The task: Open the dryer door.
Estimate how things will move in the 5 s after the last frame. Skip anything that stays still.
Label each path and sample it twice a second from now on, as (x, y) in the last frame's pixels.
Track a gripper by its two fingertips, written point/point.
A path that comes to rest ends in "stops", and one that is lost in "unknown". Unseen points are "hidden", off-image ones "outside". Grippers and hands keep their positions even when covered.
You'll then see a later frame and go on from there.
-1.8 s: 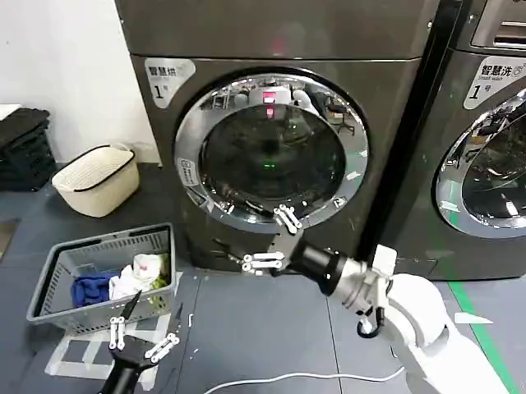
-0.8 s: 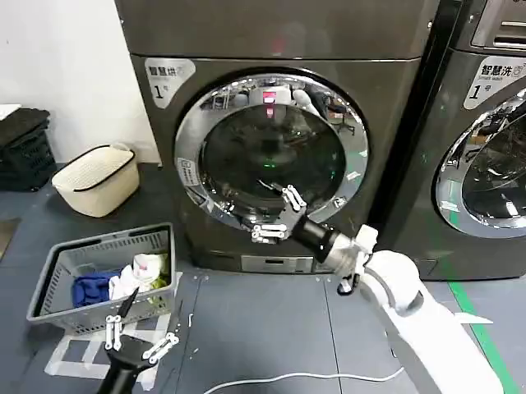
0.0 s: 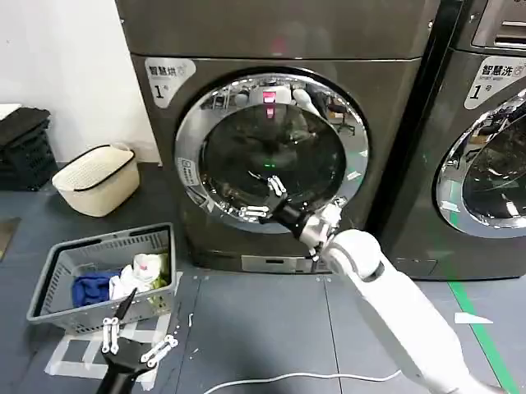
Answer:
round glass dryer door with chrome rim: (271, 153) (271, 153) (271, 153) (271, 153) (271, 153) (271, 153) (271, 153) (271, 153) (268, 158) (265, 162) (261, 173)
left gripper: (136, 288)/(180, 304) (136, 287)/(180, 303) (135, 285)/(180, 303) (135, 285)/(180, 303) (135, 285)/(180, 303) (135, 285)/(181, 304) (134, 287)/(181, 306) (132, 288)/(180, 306) (125, 287)/(173, 303) (118, 286)/(166, 300) (78, 268)/(124, 273)
right gripper: (219, 204)/(247, 172) (209, 198)/(237, 168) (200, 191)/(228, 165) (192, 187)/(220, 163) (187, 185)/(215, 163) (185, 184)/(212, 163) (179, 182)/(206, 162) (175, 183)/(201, 163) (168, 197)/(193, 172) (161, 211)/(186, 181) (170, 241)/(183, 202)

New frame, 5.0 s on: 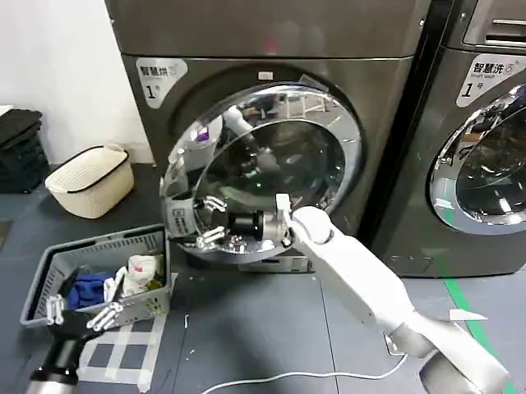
round glass dryer door with chrome rim: (261, 173) (264, 188) (275, 202) (282, 208) (290, 213) (301, 220) (325, 233) (379, 237) (432, 240) (462, 226) (472, 209)
left gripper: (78, 268)/(124, 273) (87, 245)/(128, 255) (116, 232)/(155, 248) (157, 224)/(188, 255) (199, 216)/(220, 263) (237, 220)/(258, 267) (274, 220)/(298, 267) (322, 218)/(346, 260) (371, 215)/(393, 254) (409, 208)/(429, 246) (414, 205)/(434, 242)
right gripper: (170, 241)/(183, 202) (195, 277)/(194, 227) (230, 307)/(214, 245) (272, 294)/(263, 240) (314, 281)/(311, 235) (386, 284)/(396, 243) (478, 284)/(507, 251) outside outside outside outside

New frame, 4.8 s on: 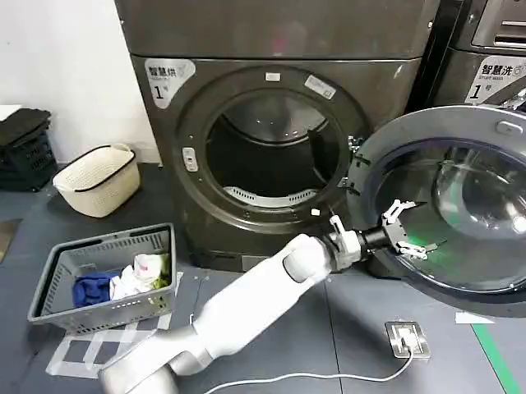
left gripper: (427, 203)/(446, 241) (393, 207)/(416, 243) (360, 212)/(386, 245) (286, 222)/(313, 246) (187, 235)/(211, 248) (152, 246)/(172, 250) (125, 249)/(147, 242) (105, 253)/(129, 237) (98, 262)/(121, 239) (97, 266)/(120, 243) (99, 269)/(121, 246)

